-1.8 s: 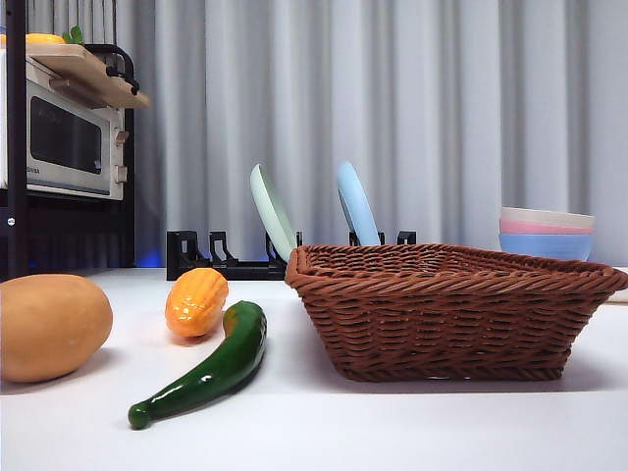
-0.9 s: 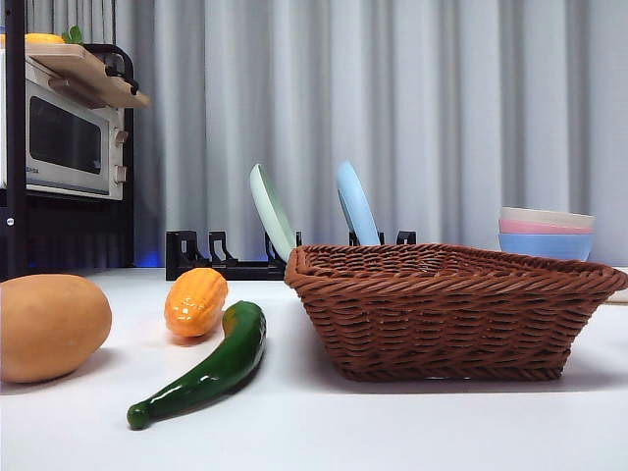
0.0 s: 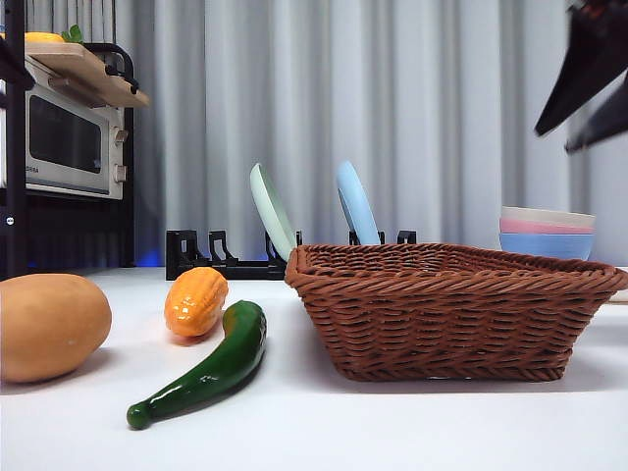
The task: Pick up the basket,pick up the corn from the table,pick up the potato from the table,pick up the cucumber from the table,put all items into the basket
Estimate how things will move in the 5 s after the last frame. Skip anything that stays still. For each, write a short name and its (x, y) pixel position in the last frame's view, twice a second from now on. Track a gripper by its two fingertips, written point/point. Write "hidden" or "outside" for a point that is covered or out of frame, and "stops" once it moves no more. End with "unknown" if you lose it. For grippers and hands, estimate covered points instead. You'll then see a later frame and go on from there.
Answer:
brown wicker basket: (453, 310) (453, 310) (468, 308) (491, 165) (508, 59) (508, 64) (477, 159) (444, 165) (444, 170) stops
yellow-orange corn cob: (196, 302) (196, 302) (196, 302) (196, 302) (196, 302) (195, 296) (228, 11) (383, 92) (400, 147) stops
left gripper: (6, 104)/(33, 85) (12, 117)/(53, 80) (21, 119)/(69, 74) (108, 218)/(165, 183) (152, 296)/(235, 277) (169, 294)/(229, 300) outside (357, 96)/(430, 90) (345, 142)/(461, 103) outside (0, 177)/(77, 174)
right gripper: (538, 132)/(567, 149) (495, 226)/(553, 236) (489, 270)/(521, 271) (518, 129)/(537, 129) (552, 17)/(571, 19) (555, 23)/(573, 25) (512, 124)/(530, 122) (470, 123)/(489, 122) (467, 128)/(487, 126) (466, 128)/(486, 127) (464, 132)/(484, 130)

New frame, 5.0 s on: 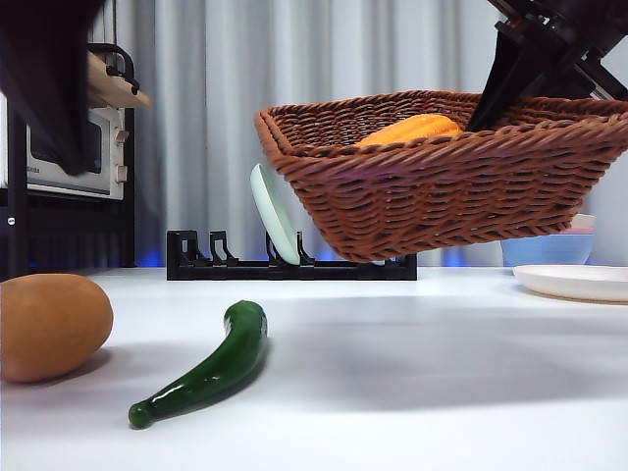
brown wicker basket: (444, 173) (452, 182) (453, 184) (444, 183) (432, 187) (427, 190) (454, 191) (494, 193) (511, 194) (512, 196) (485, 191)
yellow-orange corn cob: (403, 149) (412, 155) (414, 156) (406, 155) (393, 159) (388, 162) (417, 171) (456, 182) (470, 185) (473, 186) (453, 175)
tan potato: (43, 328) (42, 328) (15, 273) (168, 91) (294, 70) (324, 134) (360, 153) (409, 166) (424, 169) (427, 171) (396, 165)
dark green cucumber: (218, 367) (218, 367) (218, 367) (218, 367) (218, 367) (218, 367) (218, 367) (218, 367) (218, 367) (195, 314) (167, 245)
left gripper: (0, 177)/(77, 174) (0, 317)/(103, 324) (0, 298)/(63, 305) outside (289, 139)/(385, 115) (297, 106)/(391, 60) (221, 69)/(311, 15) (135, 106)/(225, 70) (196, 310)/(290, 315) (182, 311)/(240, 315) (137, 253)/(188, 255)
right gripper: (464, 132)/(484, 131) (470, 138)/(489, 136) (471, 139)/(491, 137) (463, 137)/(483, 135) (451, 140)/(470, 137) (446, 142)/(465, 139) (475, 146)/(494, 144) (516, 152)/(534, 150) (531, 156)/(548, 154) (533, 157)/(551, 155) (509, 148)/(528, 146)

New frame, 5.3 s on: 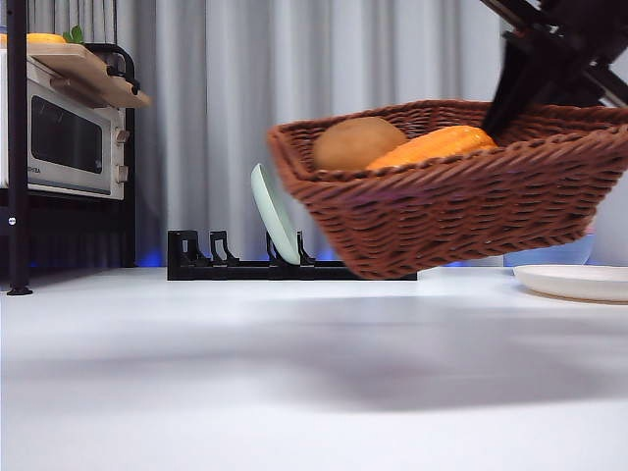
brown wicker basket: (453, 184) (404, 193) (374, 234) (362, 308) stops
yellow-orange corn cob: (429, 162) (403, 162) (398, 209) (383, 292) stops
tan potato: (360, 156) (298, 156) (288, 203) (295, 279) stops
dark green cucumber: hidden (302, 119) (314, 198) (323, 279) stops
left gripper: outside (298, 98)/(345, 92) (276, 92)/(365, 49) outside outside outside outside (0, 83)/(46, 48) (0, 83)/(45, 48) outside outside
right gripper: (481, 136)/(500, 134) (431, 127)/(451, 125) (414, 185)/(434, 183) (421, 254)/(459, 264) (447, 150)/(515, 182) (492, 43)/(539, 70) outside outside outside outside outside

